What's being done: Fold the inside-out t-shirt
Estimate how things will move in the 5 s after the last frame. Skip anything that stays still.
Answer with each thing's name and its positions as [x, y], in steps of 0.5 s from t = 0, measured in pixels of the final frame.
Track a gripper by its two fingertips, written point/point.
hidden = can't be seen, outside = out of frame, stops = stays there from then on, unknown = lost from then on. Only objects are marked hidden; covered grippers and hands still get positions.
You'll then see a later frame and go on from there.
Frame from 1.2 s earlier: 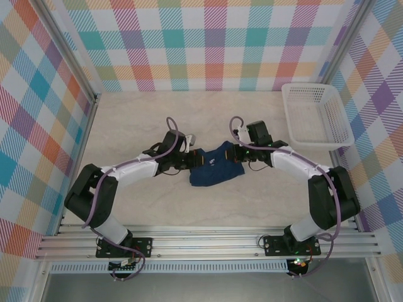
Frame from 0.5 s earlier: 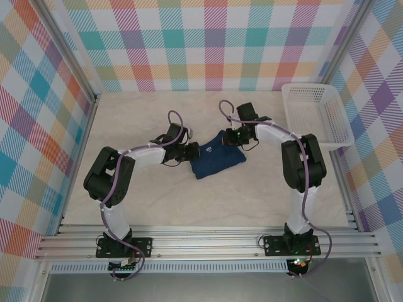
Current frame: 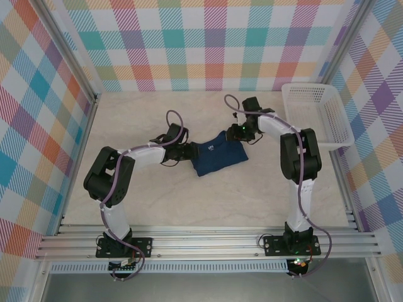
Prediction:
navy blue t-shirt: [218, 155] [218, 155] [220, 153] [220, 152] [220, 152] [220, 152] [220, 149] [168, 129] [138, 120] [133, 118] [133, 118]
robot's left gripper: [186, 154]/[195, 152] [184, 146]/[197, 143] [197, 157]/[209, 155] [186, 149]/[200, 146] [192, 162]/[205, 156] [198, 159]/[207, 153] [206, 151]/[207, 150] [153, 125]/[154, 125] [118, 113]/[123, 115] [103, 111]/[122, 111] [112, 159]/[134, 151]
robot's right gripper: [229, 139]/[236, 139] [226, 133]/[236, 133] [224, 140]/[231, 142] [233, 136]/[242, 137] [232, 147]/[241, 149] [231, 148]/[239, 150] [232, 148]/[241, 150] [236, 134]/[246, 136] [230, 139]/[240, 141] [234, 138]/[247, 138] [260, 148]/[283, 147]

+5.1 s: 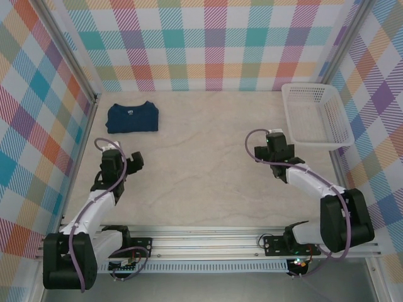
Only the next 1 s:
robot's left gripper: [114, 162]/[135, 155] [123, 155]/[144, 151] [127, 150]/[148, 148]

